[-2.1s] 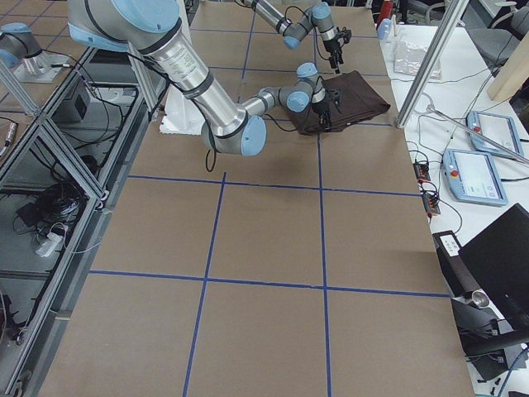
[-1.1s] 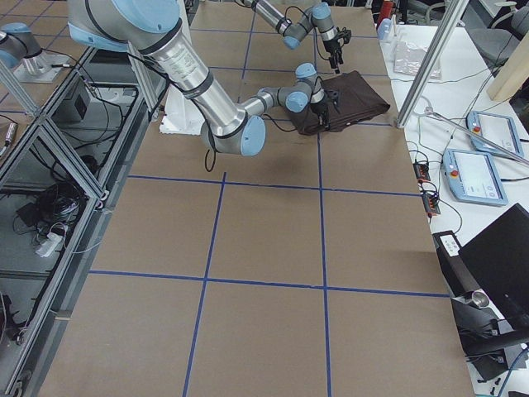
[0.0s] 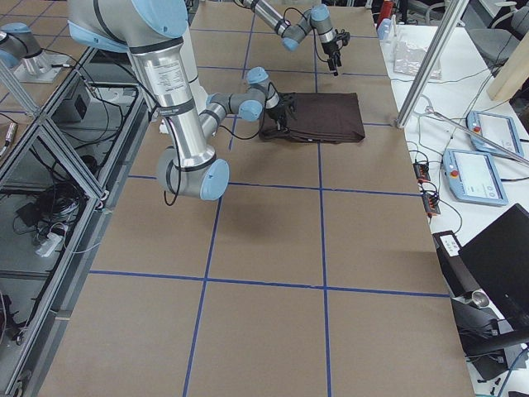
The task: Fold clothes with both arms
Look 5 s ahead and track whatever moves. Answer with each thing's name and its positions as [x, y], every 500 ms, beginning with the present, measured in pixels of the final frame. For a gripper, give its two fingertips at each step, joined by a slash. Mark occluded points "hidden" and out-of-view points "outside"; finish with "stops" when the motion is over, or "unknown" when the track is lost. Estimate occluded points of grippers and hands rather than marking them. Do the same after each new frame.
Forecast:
dark brown garment: [313, 117] [308, 122] [304, 125] stops
robot's left gripper: [339, 67]/[335, 76] [337, 70]/[333, 78] [336, 71]/[332, 79] [334, 73]/[331, 81] [334, 73]/[330, 82] [334, 73]/[330, 82] [334, 73]/[330, 82] [333, 74]/[330, 82] [333, 74]/[329, 83] [333, 75]/[329, 83] [319, 80]/[317, 86]
robot's right gripper: [289, 132]/[289, 132] [279, 142]/[279, 143] [270, 128]/[270, 138] [260, 127]/[262, 135] [260, 132]/[262, 135] [258, 135]/[260, 137] [260, 136]/[260, 136] [261, 141]/[261, 141] [257, 148]/[257, 148] [258, 135]/[260, 144] [273, 117]/[272, 134]

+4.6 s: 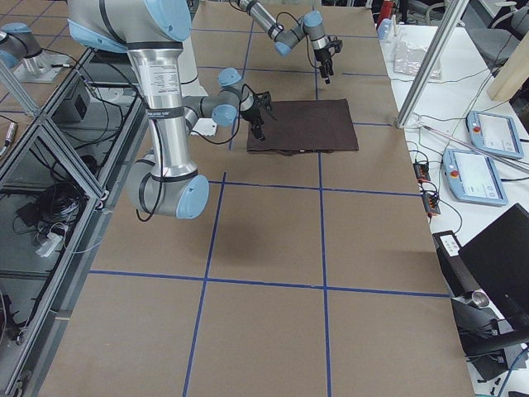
robot's left gripper: [331, 76]/[328, 84] [309, 82]/[307, 87] [270, 92]/[270, 96] [253, 102]/[254, 105] [251, 103]/[252, 106] [252, 105]/[252, 105] [252, 105]/[252, 105] [253, 105]/[253, 105] [255, 104]/[255, 104] stops
robot's right gripper: [262, 126]/[263, 140] [276, 117]/[275, 135] [280, 122]/[279, 139] [281, 122]/[279, 140] [281, 123]/[280, 140] [281, 123]/[280, 141] [283, 124]/[280, 141] [286, 128]/[282, 140] [282, 135]/[278, 145] [279, 139]/[276, 146] [277, 142]/[274, 149]

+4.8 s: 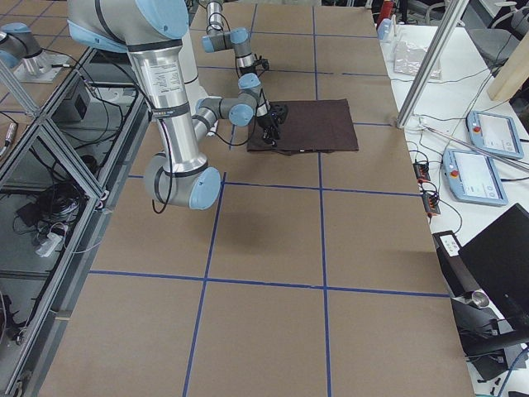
robot's right gripper: [277, 140]/[275, 147] [276, 143]/[274, 150] [275, 147]/[275, 147] [275, 145]/[275, 145] [270, 134]/[267, 142] [263, 132]/[257, 143] [260, 136]/[254, 147] [259, 139]/[253, 149] [259, 137]/[253, 147] [256, 140]/[256, 141] [257, 135]/[256, 135]

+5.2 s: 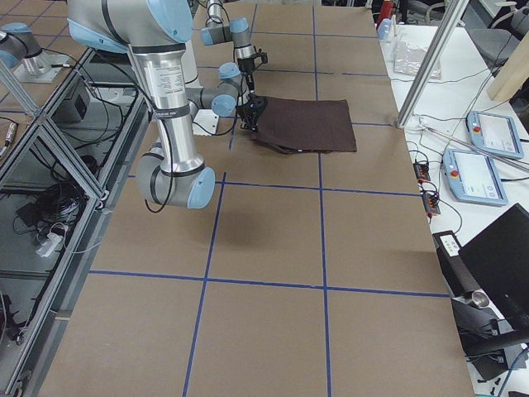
dark brown garment: [303, 125] [279, 120] [265, 118] [271, 120] [277, 123] [279, 123] stops
robot's left gripper: [252, 94]/[252, 94] [239, 61]/[239, 61] [250, 64]/[250, 64] [284, 75]/[284, 75] [301, 92]/[301, 92] [303, 97]/[303, 97] [307, 85]/[306, 91] [309, 79]/[306, 86] [309, 78]/[306, 86] [308, 79]/[305, 87] [295, 93]/[292, 102]
robot's right gripper: [255, 126]/[255, 127] [234, 102]/[234, 102] [235, 108]/[234, 108] [260, 116]/[259, 116] [281, 128]/[281, 129] [288, 133]/[287, 133] [291, 118]/[288, 125] [284, 111]/[280, 124] [295, 123]/[293, 135] [328, 134]/[325, 145] [339, 122]/[336, 136]

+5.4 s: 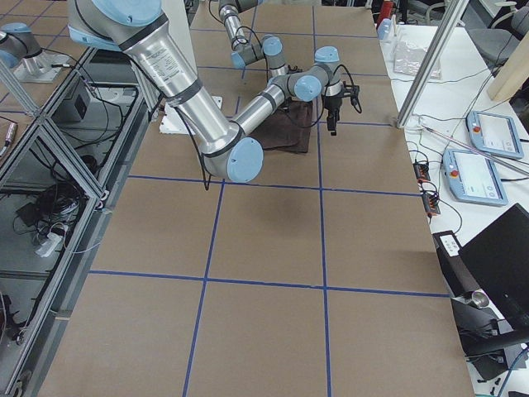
robot's left gripper: [290, 103]/[287, 112] [299, 103]/[298, 113] [320, 96]/[321, 107] [327, 89]/[326, 98] [325, 81]/[323, 89] [324, 46]/[319, 55] [318, 8]/[311, 17] outside/[308, 6] outside outside/[281, 0] outside/[286, 0]
robot's right gripper: [337, 121]/[334, 135] [336, 122]/[333, 136] [334, 124]/[331, 137] [325, 118]/[322, 132] [311, 108]/[308, 122] [321, 117]/[321, 131] [327, 170]/[333, 190] [295, 231]/[297, 256] [280, 248]/[277, 275] stops

